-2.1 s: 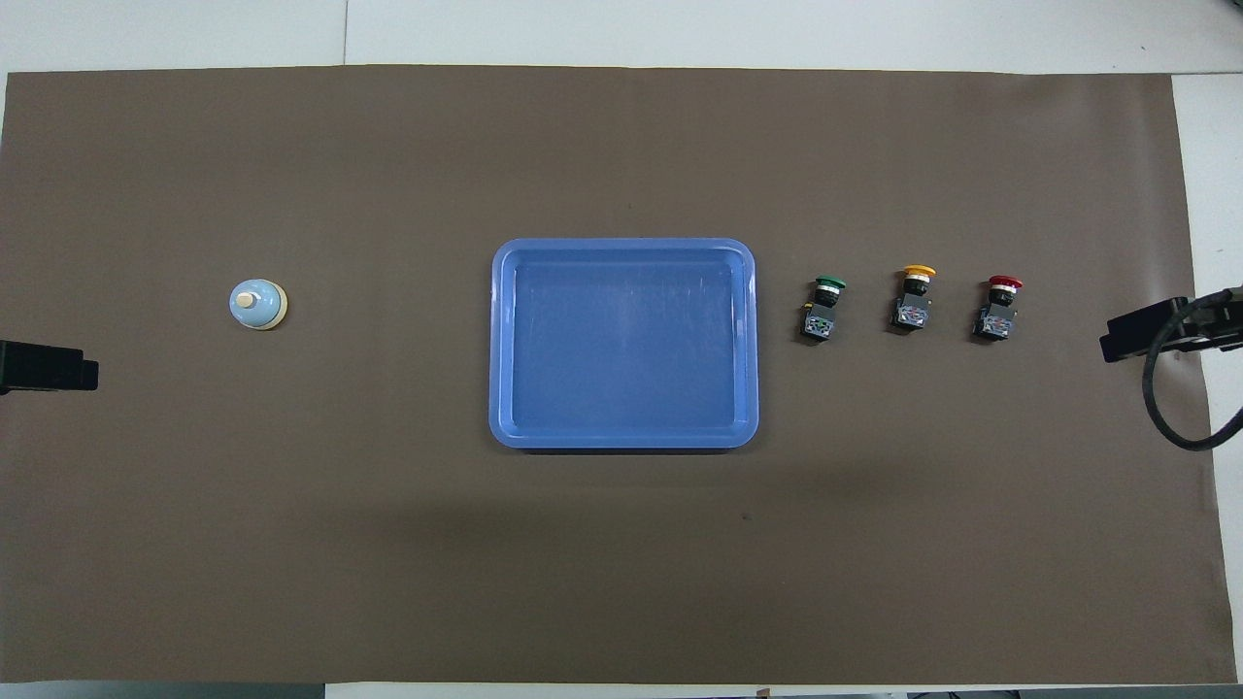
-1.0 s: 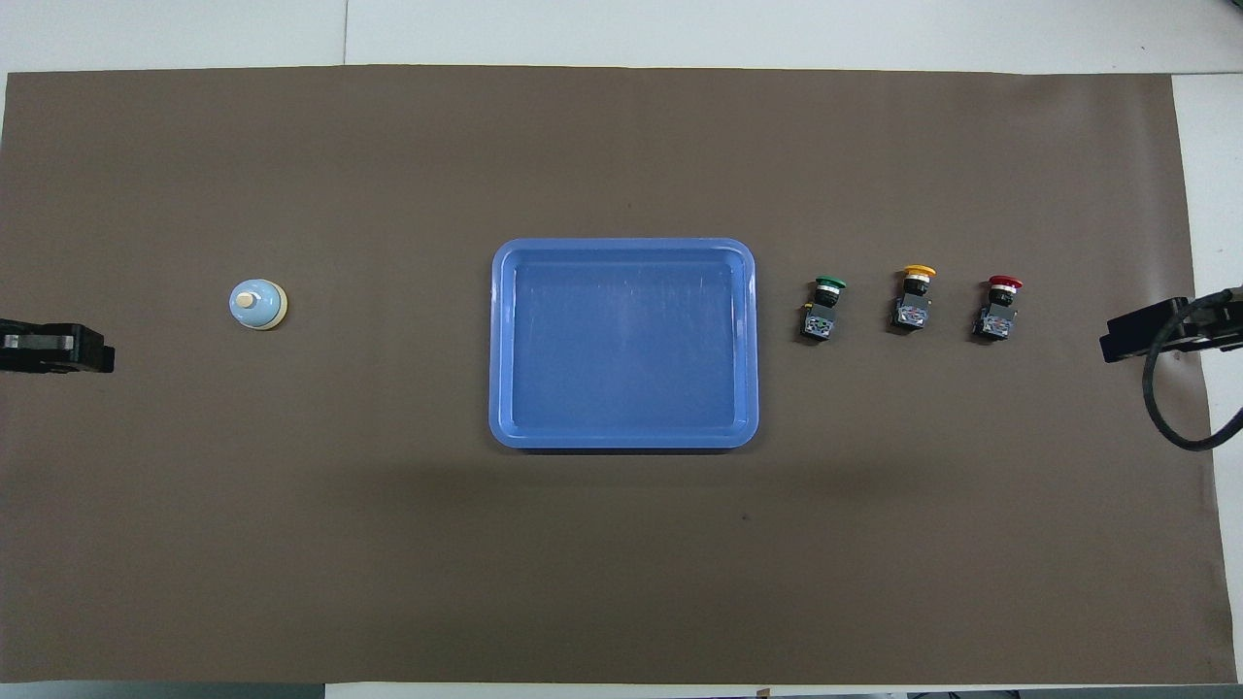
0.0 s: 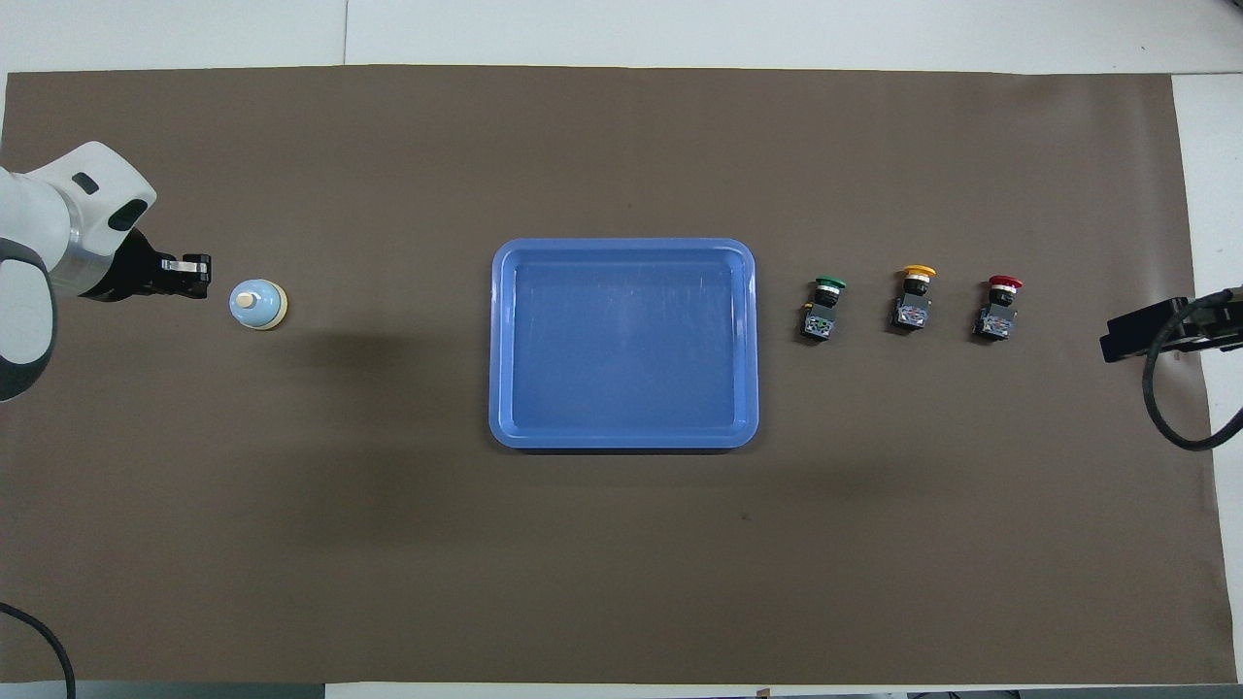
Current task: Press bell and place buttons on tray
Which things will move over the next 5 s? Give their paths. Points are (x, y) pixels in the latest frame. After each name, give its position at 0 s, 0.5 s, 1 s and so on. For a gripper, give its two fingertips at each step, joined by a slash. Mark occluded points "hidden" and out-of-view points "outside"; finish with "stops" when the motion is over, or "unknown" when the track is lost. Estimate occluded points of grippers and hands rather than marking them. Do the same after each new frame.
robot's left gripper: (197, 289)/(197, 289) (231, 298)/(231, 298) (245, 304)/(244, 304) (242, 303)/(241, 303) (139, 310)/(138, 310) (93, 360)/(21, 366) (98, 375)/outside (75, 376)/outside (48, 387)/outside stops
robot's right gripper: (1222, 338)/(1113, 349) (1225, 338)/(1116, 349) (1228, 339)/(1119, 349) (1229, 339)/(1120, 349) (1227, 339)/(1118, 349) (1178, 332)/(1072, 340) (1031, 335)/(936, 337) (913, 309)/(832, 300) (869, 304)/(798, 291) (847, 311)/(780, 299) (848, 324)/(783, 311)

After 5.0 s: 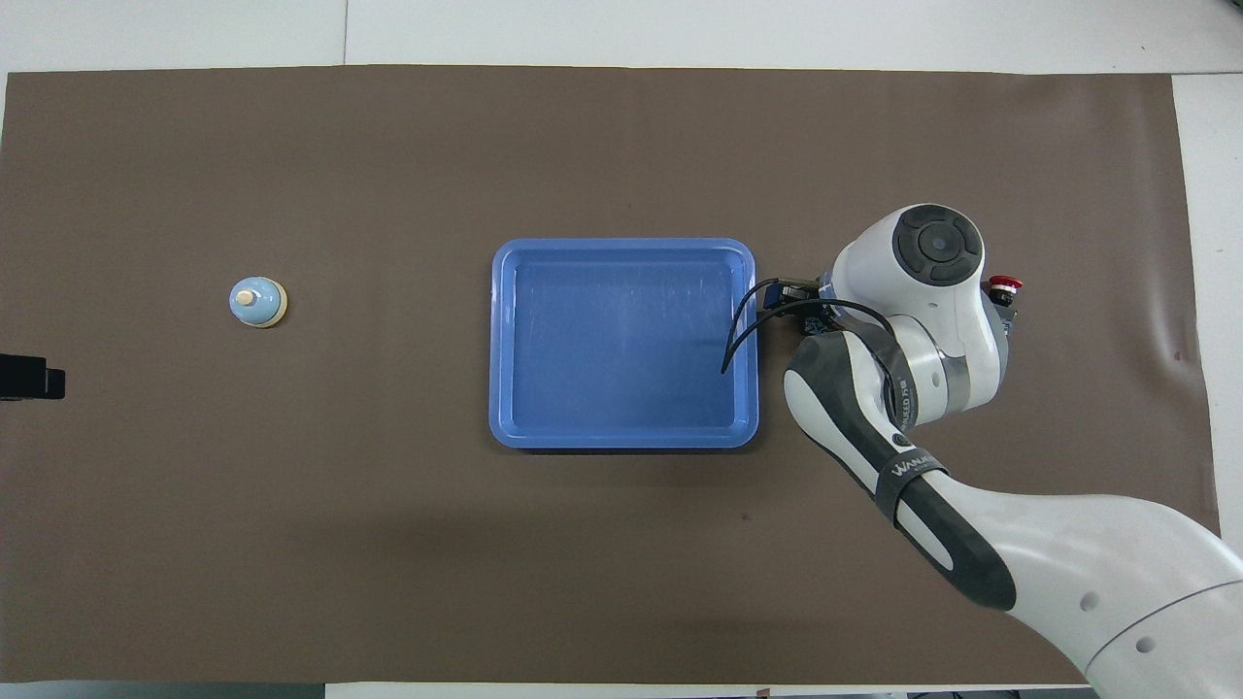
green-capped push button: (823, 309) (823, 309) (823, 309) (823, 308) (823, 306) (790, 283) (702, 331) (688, 344) hidden (689, 342) (689, 342)
robot's right gripper: (848, 322)/(783, 309) (846, 326)/(785, 315) (842, 323)/(793, 314) (839, 320)/(807, 313) (836, 317)/(808, 311) (808, 291)/(777, 287) (720, 335)/(690, 335) (702, 347)/(673, 347) (710, 359)/(654, 353) (760, 333)/(687, 320) (887, 295)/(814, 277)

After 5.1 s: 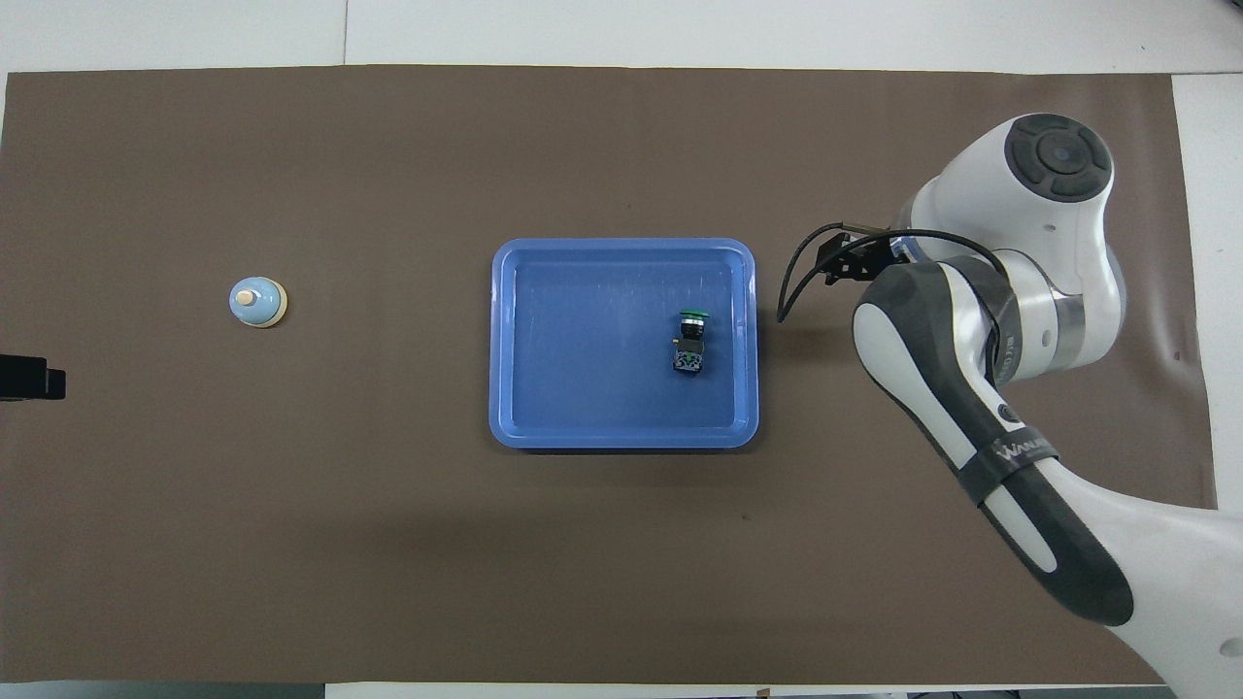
yellow-capped push button: hidden (913, 297) (913, 297) (913, 297) (913, 297) (913, 297) (912, 296) (840, 284) (715, 311) (628, 348) (631, 346)
robot's right gripper: (908, 295)/(835, 277) (948, 313)/(882, 291) (942, 315)/(877, 293) (936, 317)/(874, 297) (939, 314)/(881, 295) (934, 313)/(884, 296) (921, 309)/(894, 300) (878, 291)/(848, 283) (713, 333)/(681, 325) (644, 357)/(615, 352) (650, 358)/(621, 352)

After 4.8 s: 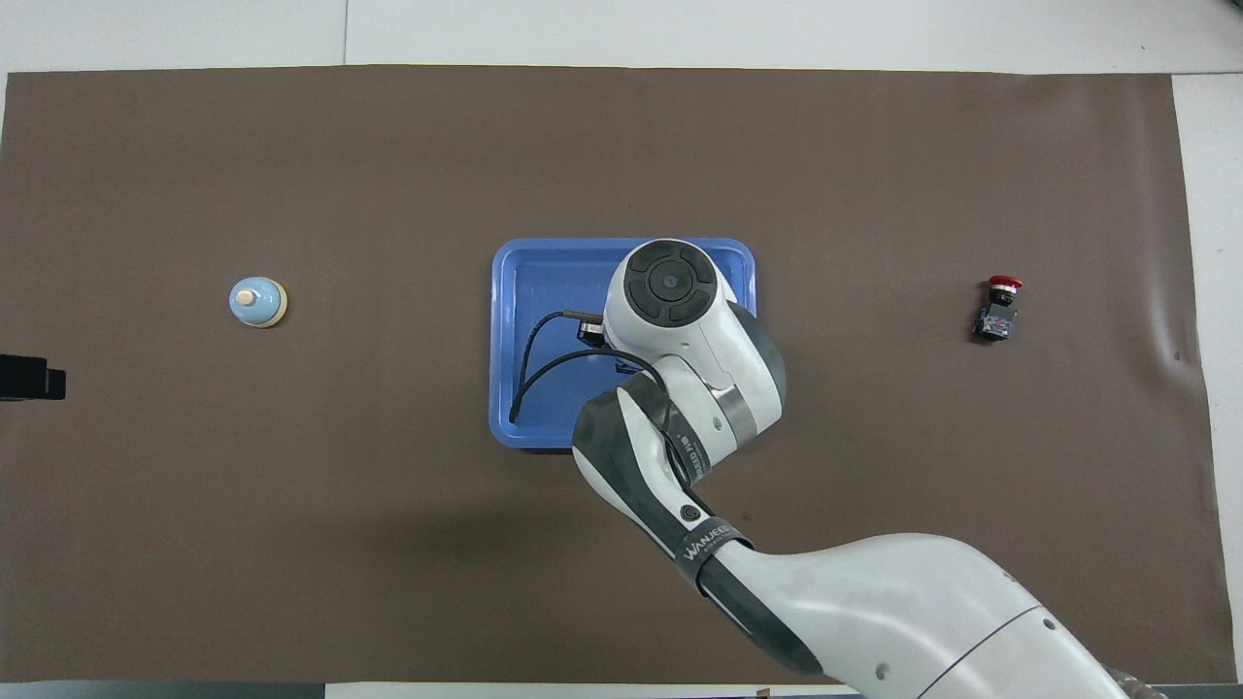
red-capped push button: (998, 309) (998, 309) (998, 309) (998, 309) hidden (998, 309) (998, 309) (998, 308) (996, 307) (980, 300) (885, 276)
robot's right gripper: (647, 353)/(619, 347) (652, 363)/(621, 356) (670, 362)/(604, 343) (811, 305)/(738, 277) (975, 287)/(898, 265) (1044, 313)/(973, 291) (1032, 315)/(965, 294) (1018, 315)/(957, 296) (1003, 317)/(973, 307) (1000, 320)/(971, 311) (903, 290)/(870, 281)

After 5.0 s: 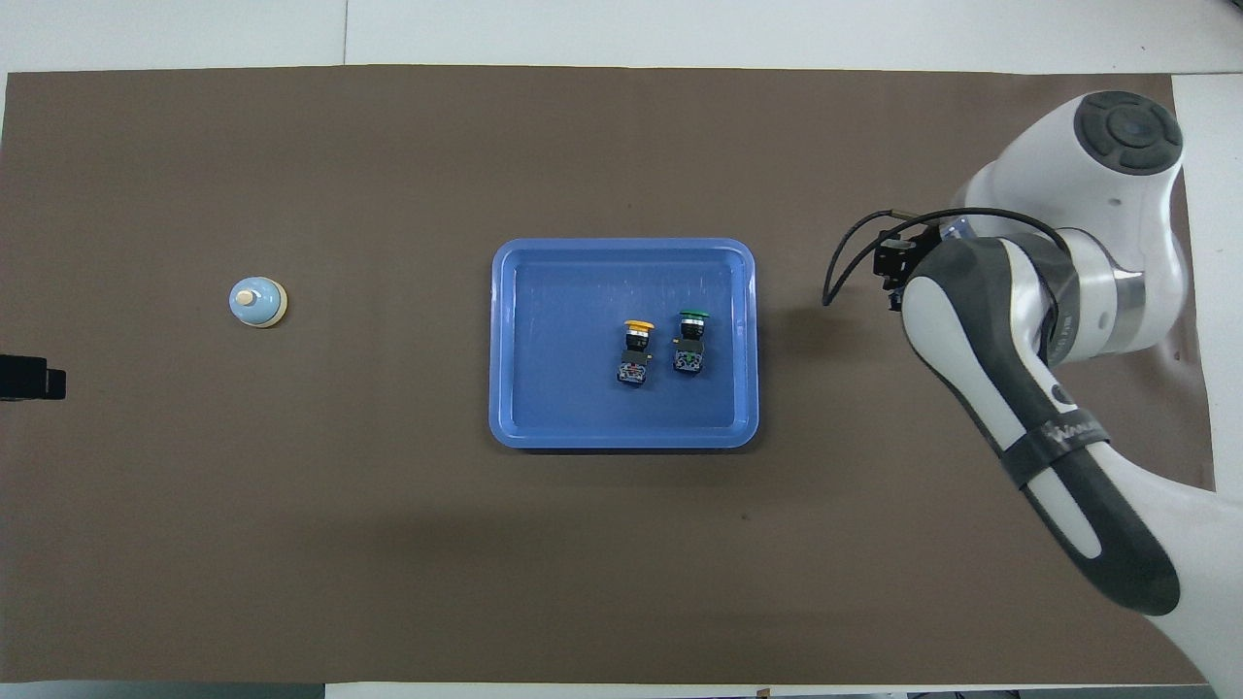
red-capped push button: (905, 274) (704, 310) (581, 376) stops
robot's left gripper: (49, 388)/outside (49, 388)/outside (49, 388)/outside (49, 388)/outside (34, 391)/outside (59, 371)/outside (120, 282)/(113, 283) (194, 269)/(193, 269) (225, 290)/(224, 290) (239, 303)/(238, 303) (246, 300)/(245, 300)
robot's right gripper: (921, 290)/(889, 281) (724, 333)/(691, 323) (601, 386)/(571, 378) (602, 382)/(574, 375) (618, 394)/(558, 379) (674, 346)/(605, 320) (847, 310)/(765, 284) (1108, 311)/(1013, 312) (1216, 363)/(1105, 364) outside/(1127, 351) outside/(1135, 349)

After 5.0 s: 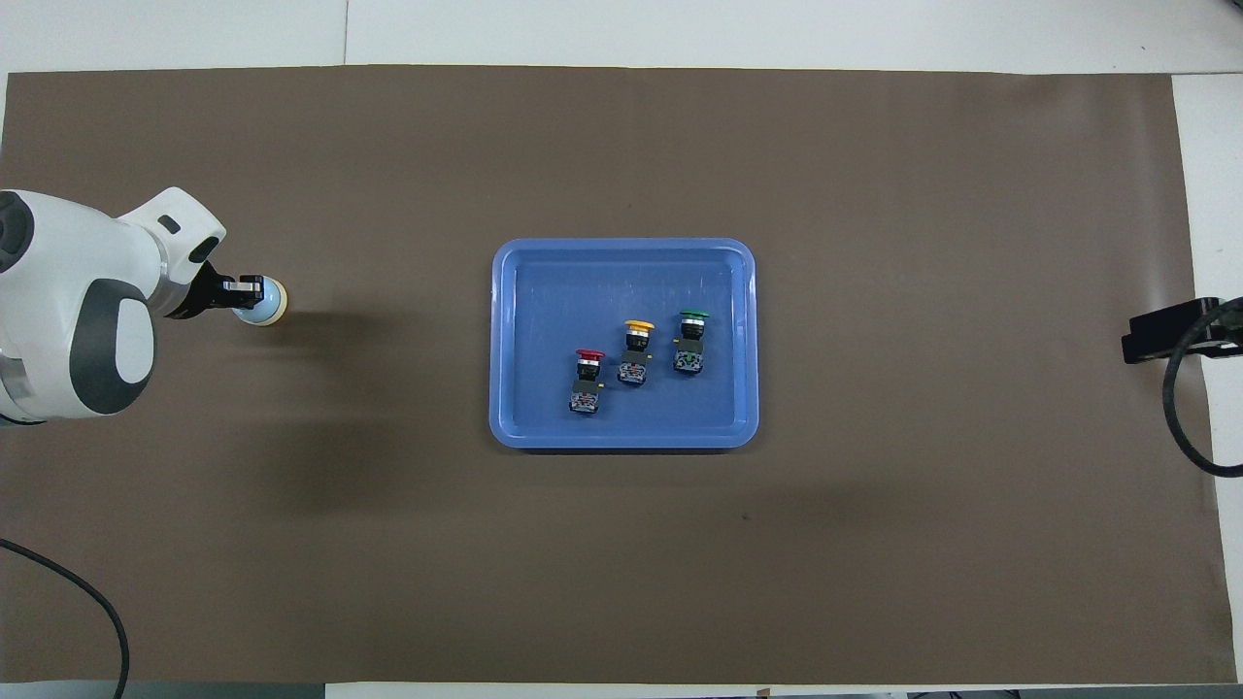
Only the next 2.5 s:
robot's left gripper: (246, 300)/(245, 300) (170, 286)/(167, 286) (69, 348)/outside (90, 351)/outside (121, 351)/(17, 359) (122, 356)/(18, 363)

